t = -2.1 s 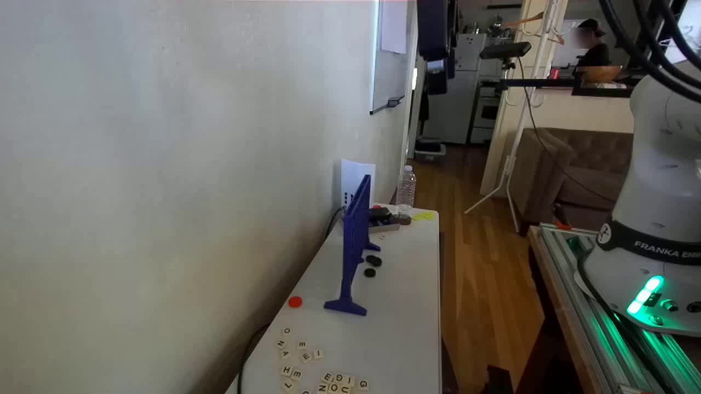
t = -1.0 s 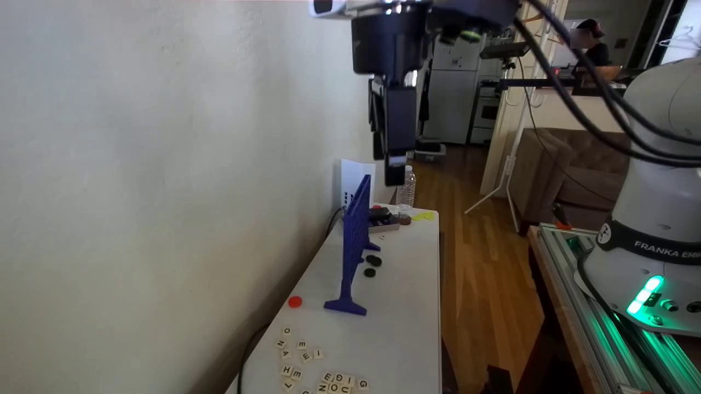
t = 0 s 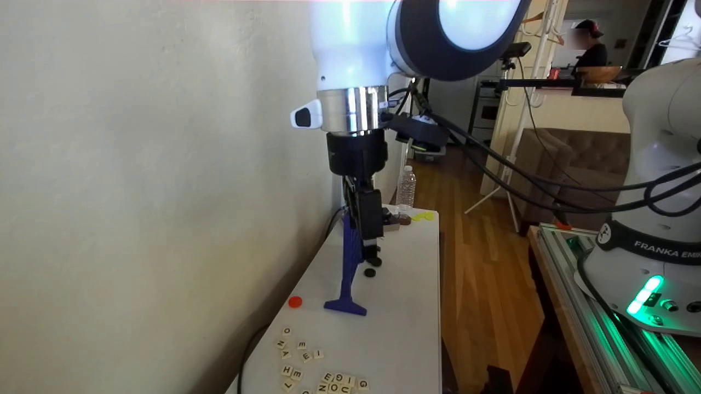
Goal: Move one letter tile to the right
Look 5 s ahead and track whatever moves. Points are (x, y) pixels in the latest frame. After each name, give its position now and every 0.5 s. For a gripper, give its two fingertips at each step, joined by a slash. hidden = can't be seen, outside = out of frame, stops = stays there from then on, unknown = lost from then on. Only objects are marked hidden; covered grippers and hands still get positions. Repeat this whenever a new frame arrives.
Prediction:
gripper: (356, 226)/(368, 254) (341, 258)/(347, 288) (336, 283)/(343, 316) (330, 287)/(336, 321) (328, 305)/(333, 341) (336, 314)/(335, 351) (336, 315)/(336, 353) (324, 323)/(321, 361) (320, 327)/(317, 362) (323, 333)/(321, 363) (323, 338)/(322, 360)

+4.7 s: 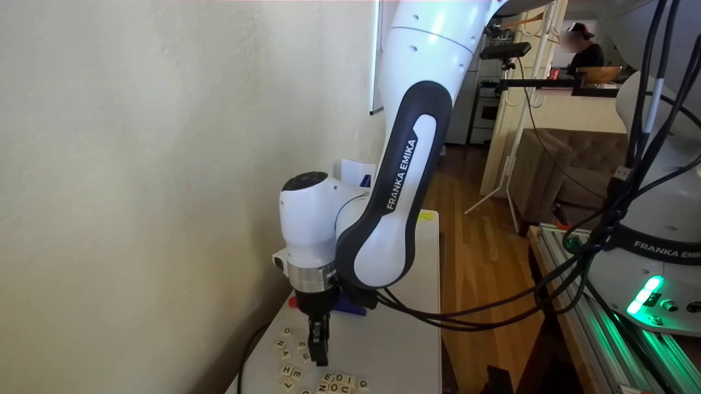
cream letter tile: hidden hidden hidden hidden hidden hidden hidden hidden (382, 277) (390, 237) (399, 214)
gripper: (324, 336)/(323, 361) (322, 337)/(320, 360) (321, 338)/(321, 361) (319, 343)/(320, 356) (320, 345)/(320, 354) (338, 341)/(338, 350) (365, 319)/(363, 326) (384, 295)/(381, 300) (383, 282)/(379, 286) (391, 233)/(385, 235) (402, 212)/(395, 212)

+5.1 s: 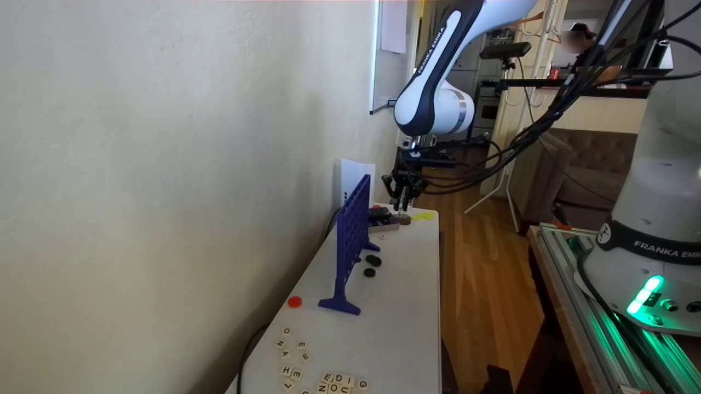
cream letter tile: (401, 209) (399, 209) (391, 206) (390, 210) (389, 218) (388, 222) (387, 225) (385, 227) (383, 230) stops
gripper: (403, 209)/(397, 209) (401, 209)/(394, 209) (389, 203)/(383, 202) (394, 210)/(387, 210) (392, 220)/(386, 219) (392, 224)/(386, 224) (390, 225)/(384, 225) (388, 226)/(383, 227) (385, 230)/(380, 231) stops

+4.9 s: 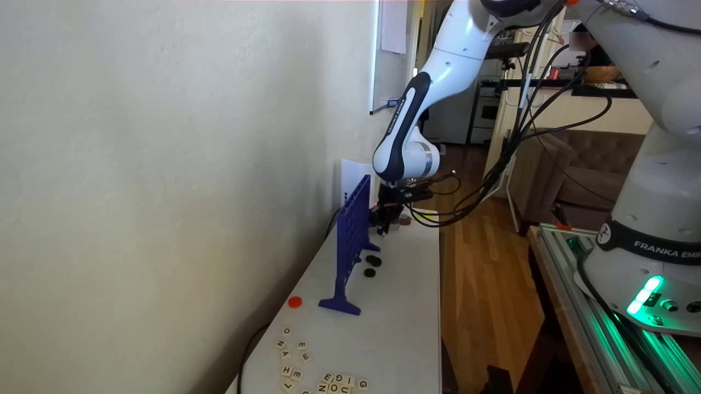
gripper: (385, 232)/(381, 233) (386, 233)/(382, 234) (386, 233)/(381, 234) (386, 234)/(382, 235) (386, 234)/(382, 236) (387, 234)/(383, 235) (387, 234)/(383, 236) (387, 235)/(383, 236) (390, 232)/(379, 237) (395, 227)/(377, 234) (414, 223)/(392, 230)

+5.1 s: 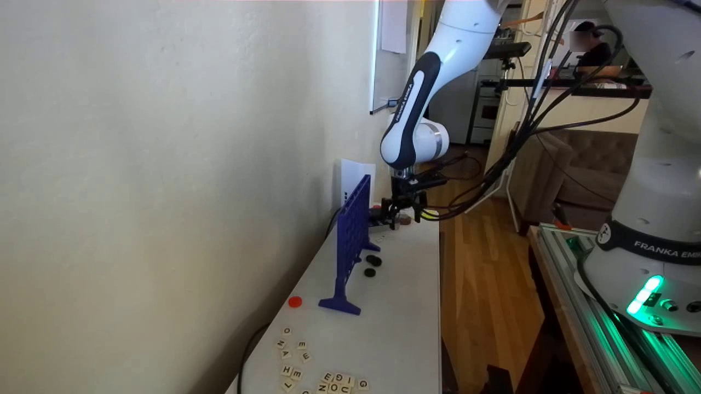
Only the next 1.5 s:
gripper: (416, 221)/(393, 228) (432, 211)/(404, 213) (451, 211)/(421, 213) (459, 195)/(437, 204)

